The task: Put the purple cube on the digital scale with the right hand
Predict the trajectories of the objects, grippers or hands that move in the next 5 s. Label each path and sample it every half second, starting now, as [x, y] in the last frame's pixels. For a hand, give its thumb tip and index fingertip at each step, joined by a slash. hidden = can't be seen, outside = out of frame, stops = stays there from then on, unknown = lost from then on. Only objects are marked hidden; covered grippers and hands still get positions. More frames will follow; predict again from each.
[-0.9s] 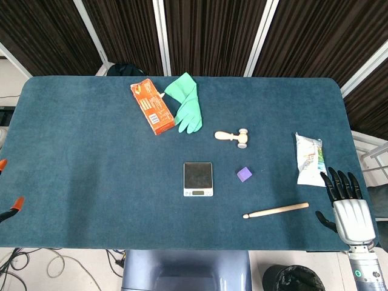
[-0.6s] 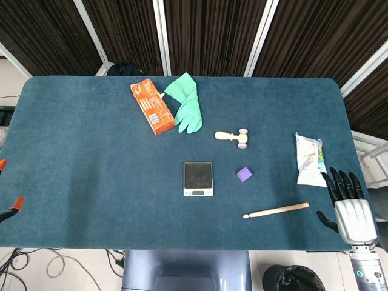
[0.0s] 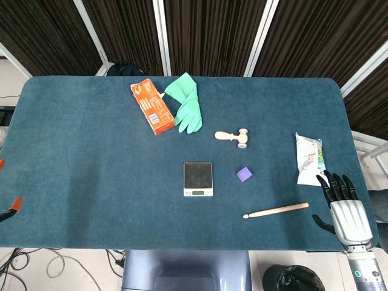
purple cube: [244, 174] [244, 174] [244, 174] [244, 174] [244, 174] [245, 174] [242, 173] [222, 173] [202, 177] [196, 177] [196, 177]
right robot hand: [313, 215]/[317, 176] [281, 202]/[273, 162] [255, 192]/[245, 164] [248, 186]/[240, 164] [244, 182]/[238, 166] [244, 181]/[240, 167] [241, 180]/[237, 167] [223, 180]/[217, 167] [203, 185]/[197, 172] [198, 185]/[185, 160] [225, 176]/[210, 142]

